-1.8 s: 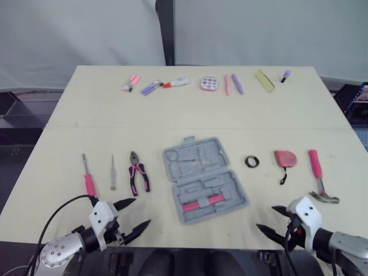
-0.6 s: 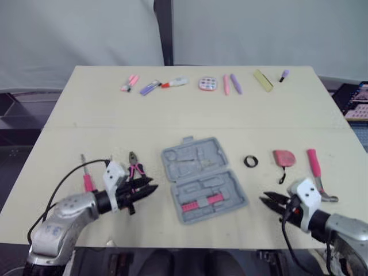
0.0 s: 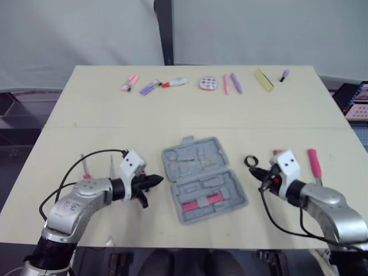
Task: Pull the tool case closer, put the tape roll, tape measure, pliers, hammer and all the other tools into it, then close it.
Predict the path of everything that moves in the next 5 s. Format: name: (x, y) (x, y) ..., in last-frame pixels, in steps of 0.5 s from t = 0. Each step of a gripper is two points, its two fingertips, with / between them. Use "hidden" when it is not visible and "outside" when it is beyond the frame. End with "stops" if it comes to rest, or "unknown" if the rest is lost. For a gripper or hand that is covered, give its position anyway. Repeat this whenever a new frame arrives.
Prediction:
grey tool case: (203, 181) (203, 181) (203, 181) (203, 181) (203, 183) (201, 193) (200, 205) (200, 211) (200, 215) stops
left gripper: (163, 178)/(164, 179) (168, 183)/(168, 184) (172, 183)/(172, 184) (175, 182)/(175, 183) (174, 182)/(174, 183) (173, 189)/(173, 190) (170, 197)/(170, 198) (170, 203)/(170, 204) (169, 207)/(169, 208) stops
right gripper: (249, 168)/(248, 169) (241, 165)/(241, 166) (234, 165)/(234, 166) (227, 167)/(227, 168) (228, 174)/(228, 175) (228, 185)/(228, 187) (228, 199)/(228, 200) (228, 205)/(228, 206) (228, 208)/(228, 209) (228, 209)/(228, 210) (233, 208)/(233, 209)

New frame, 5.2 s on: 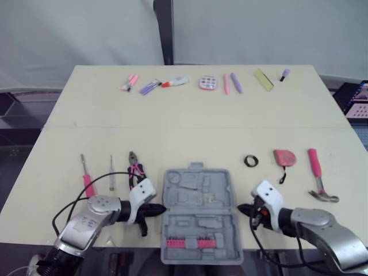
black tape roll: (251, 162) (251, 162) (251, 162) (251, 162) (251, 162) (251, 162) (251, 162) (251, 162) (251, 162) (241, 162) (224, 163)
left gripper: (167, 208)/(167, 209) (154, 209)/(154, 211) (134, 210)/(134, 211) (128, 205)/(132, 213) (137, 196)/(146, 217) (147, 189)/(159, 218) (156, 186)/(169, 213) (154, 187)/(168, 213) (152, 187)/(168, 213) (148, 187)/(164, 212) (141, 188)/(158, 212)
right gripper: (237, 206)/(237, 208) (255, 216)/(255, 217) (269, 216)/(269, 217) (275, 204)/(272, 211) (278, 189)/(269, 206) (272, 172)/(261, 193) (256, 154)/(247, 171) (252, 156)/(244, 171) (248, 158)/(241, 171) (237, 161)/(232, 170) (221, 164)/(219, 169)

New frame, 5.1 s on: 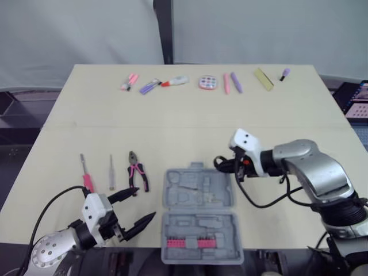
black tape roll: (221, 163) (186, 169) (173, 173) (169, 176) stops
left gripper: (140, 188)/(156, 212) (127, 195)/(143, 218) (124, 197)/(141, 219) (126, 195)/(143, 217) (127, 194)/(145, 216) (128, 194)/(146, 217) (129, 195)/(147, 217) (132, 192)/(149, 215) (135, 188)/(151, 212) (139, 185)/(153, 209) (140, 185)/(154, 209)
right gripper: (218, 165)/(216, 168) (184, 171)/(182, 175) (171, 175)/(170, 179) (167, 177)/(165, 181) (165, 178)/(163, 183) (166, 177)/(163, 184) (167, 176)/(164, 186) (167, 174)/(164, 185) (167, 171)/(164, 184) stops

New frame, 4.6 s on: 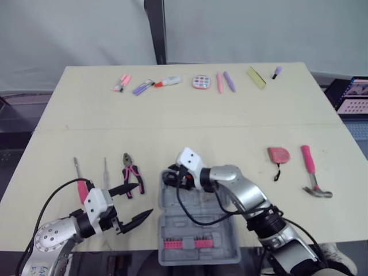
left gripper: (140, 184)/(154, 209) (140, 185)/(154, 210) (140, 186)/(154, 211) (141, 187)/(155, 212) (141, 184)/(153, 209) (139, 198)/(150, 224) (135, 204)/(145, 231) (143, 198)/(153, 225) (151, 191)/(160, 220) (154, 189)/(164, 218) (157, 187)/(166, 217)
right gripper: (167, 167)/(164, 182) (167, 169)/(164, 183) (167, 171)/(164, 184) (167, 173)/(164, 185) (214, 156)/(206, 168) (256, 204)/(248, 215) (264, 208)/(248, 225) (276, 197)/(256, 208) (288, 186)/(265, 191) (289, 178)/(269, 181) (286, 170)/(272, 173)

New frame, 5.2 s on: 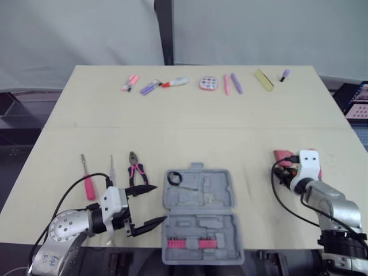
pink tape measure: (285, 159) (283, 164) (276, 187) (271, 204) (270, 208) (269, 210) stops
left gripper: (158, 187)/(167, 216) (159, 186)/(169, 216) (163, 190)/(172, 219) (166, 190)/(173, 220) (167, 190)/(174, 221) (167, 191)/(174, 222) (168, 191)/(176, 222) (169, 193)/(176, 225) (169, 195)/(173, 230) (165, 202)/(166, 239) (164, 202)/(166, 238)
right gripper: (285, 167)/(274, 169) (280, 175)/(277, 176) (273, 200)/(270, 200) (269, 217)/(267, 217) (268, 221)/(266, 222) (267, 224)/(265, 225) (270, 222)/(256, 226) (284, 228)/(264, 234) (298, 209)/(283, 225) (284, 193)/(281, 219) (274, 196)/(274, 222)

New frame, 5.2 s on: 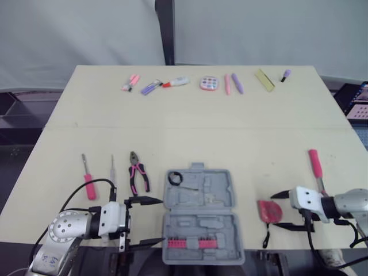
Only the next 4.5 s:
pink tape measure: (269, 211) (269, 211) (268, 208) (267, 207) (262, 199) (246, 193) (229, 186) (216, 180) stops
left gripper: (164, 202)/(166, 238) (165, 200)/(167, 237) (168, 197)/(171, 233) (168, 196)/(171, 232) (167, 195)/(171, 230) (165, 194)/(170, 228) (163, 194)/(169, 226) stops
right gripper: (270, 197)/(271, 223) (270, 197)/(271, 223) (268, 195)/(269, 220) (266, 195)/(268, 218) (261, 188)/(263, 210) (246, 182)/(247, 203) (230, 176)/(230, 196) (217, 170)/(217, 190) stops

